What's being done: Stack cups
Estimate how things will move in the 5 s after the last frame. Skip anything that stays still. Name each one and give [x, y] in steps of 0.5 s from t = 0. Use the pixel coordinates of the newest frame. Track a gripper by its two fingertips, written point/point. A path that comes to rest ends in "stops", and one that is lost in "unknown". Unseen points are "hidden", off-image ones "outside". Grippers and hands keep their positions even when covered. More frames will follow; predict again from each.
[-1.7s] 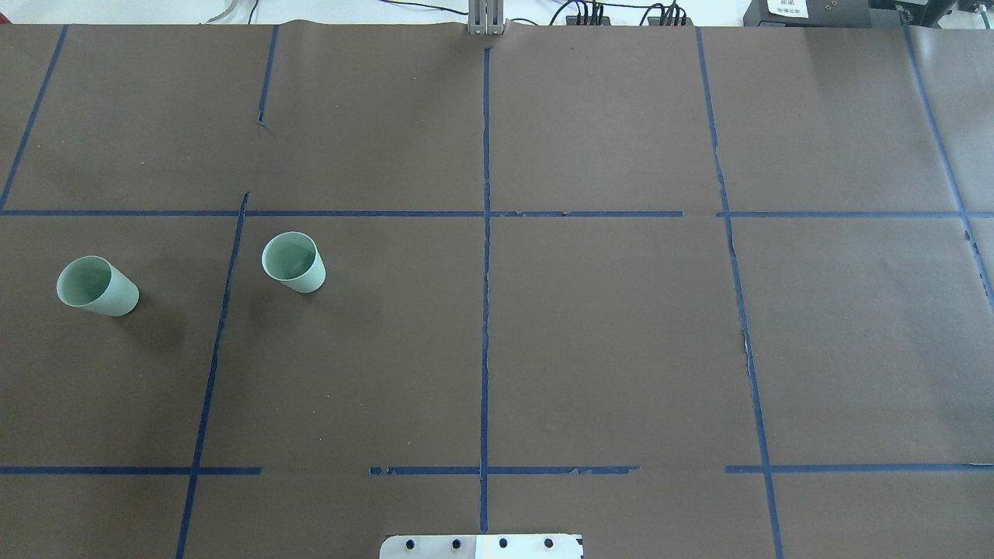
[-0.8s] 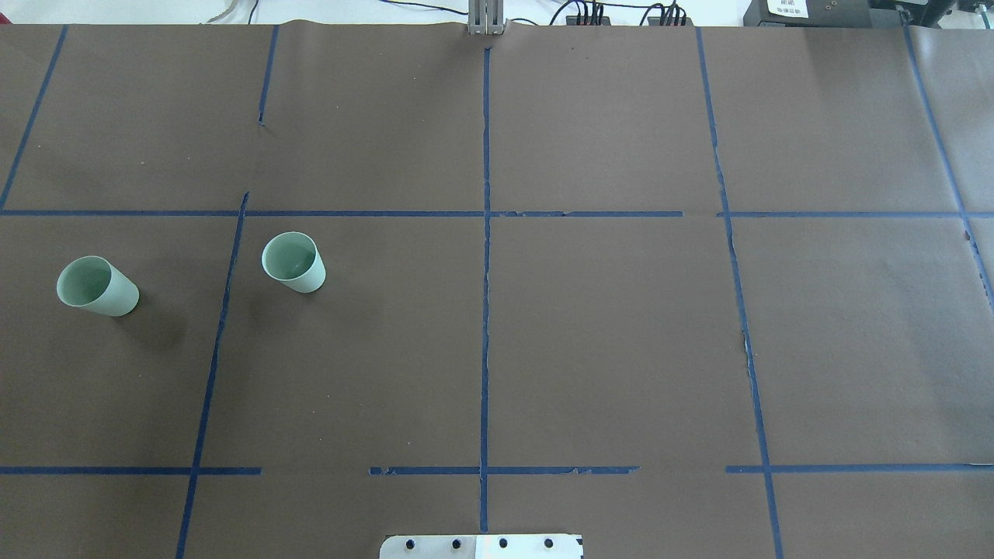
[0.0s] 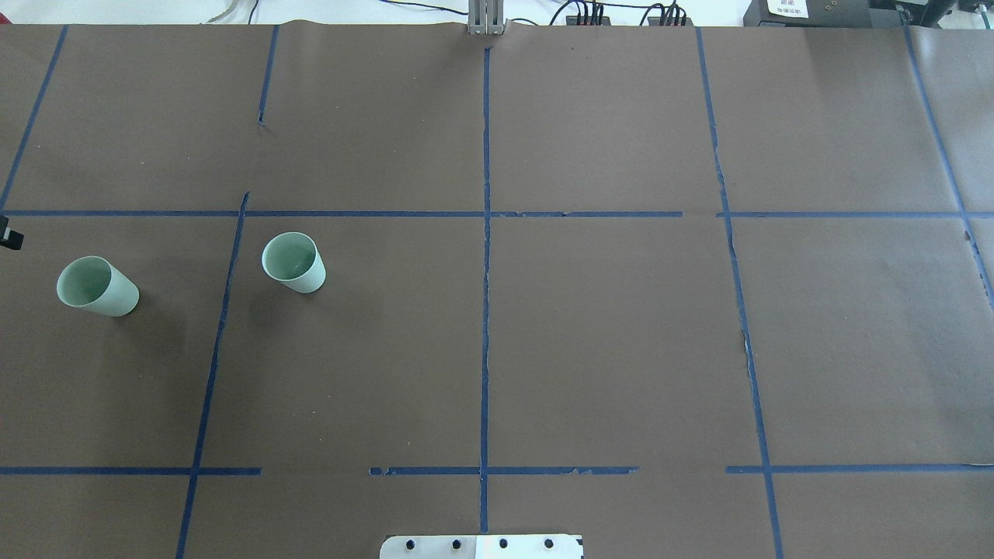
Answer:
pale green cup: [96, 286] [96, 286] [100, 283] [103, 280] [122, 260] [185, 204] [228, 215] [270, 227] [272, 230] [274, 233] [282, 245]
robot's left gripper: outside/[16, 242] [8, 275]/[67, 273] [33, 291]/[84, 289] [66, 291]/[74, 290] [85, 270]/[87, 269] [158, 211]/[160, 210] [244, 224]/[246, 223] [244, 242]/[246, 241] [244, 246]/[246, 245] [247, 247]/[248, 246] [243, 251]/[255, 245]

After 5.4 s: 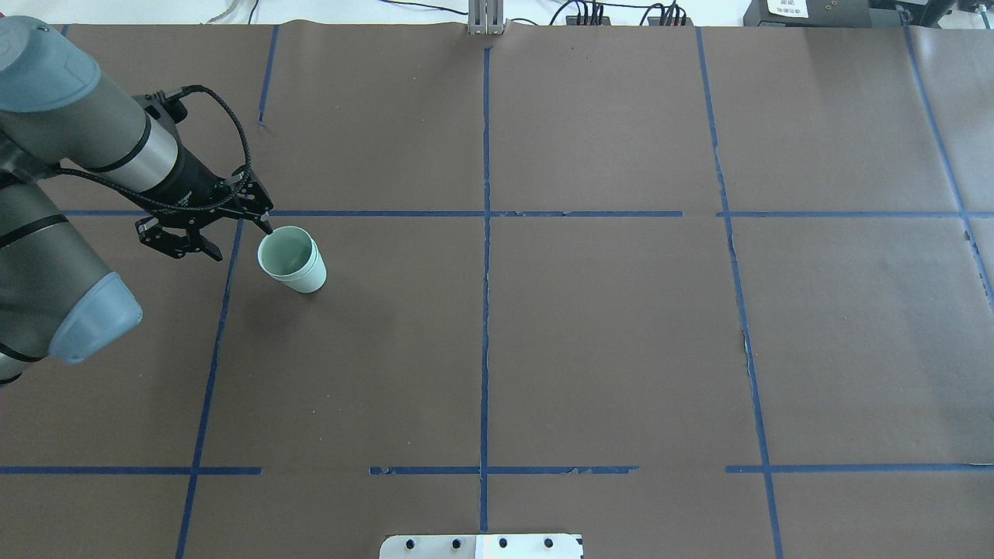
robot's left gripper: [224, 253]/[264, 233] [100, 233]/[167, 214] outside outside outside outside outside outside outside outside outside

